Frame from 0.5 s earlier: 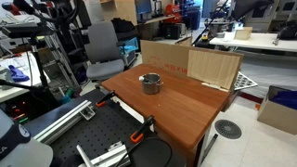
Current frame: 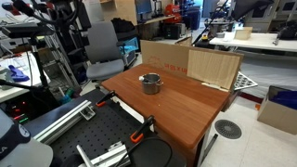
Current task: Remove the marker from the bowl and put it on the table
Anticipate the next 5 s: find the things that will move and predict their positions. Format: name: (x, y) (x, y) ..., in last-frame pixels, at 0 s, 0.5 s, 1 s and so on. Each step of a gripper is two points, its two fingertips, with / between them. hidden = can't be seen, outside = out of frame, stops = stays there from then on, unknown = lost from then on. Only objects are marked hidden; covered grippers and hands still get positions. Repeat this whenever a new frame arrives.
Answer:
gripper: (86, 45)/(71, 45) (87, 41)/(72, 40) (89, 38)/(75, 33) (104, 36)/(92, 29) (117, 41)/(106, 33) (129, 48)/(120, 40) (137, 57)/(129, 48) (141, 66)/(134, 57) (145, 75)/(139, 67) (146, 82)/(140, 75) (145, 81)/(142, 77)

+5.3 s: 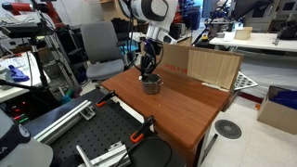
black marker with white cap: (147, 81) (147, 77) (145, 72) (141, 67) (137, 61) (137, 65) (138, 71) (141, 75) (144, 78) (146, 80) (147, 81)
gripper: (144, 80)/(142, 78) (144, 77)/(143, 75) (143, 67)/(142, 65) (132, 60)/(130, 59) (131, 58)/(129, 57) (132, 62)/(130, 61) (134, 70)/(133, 69) (137, 76)/(136, 75) (141, 79)/(140, 77) (143, 80)/(138, 76) (144, 79)/(137, 74)

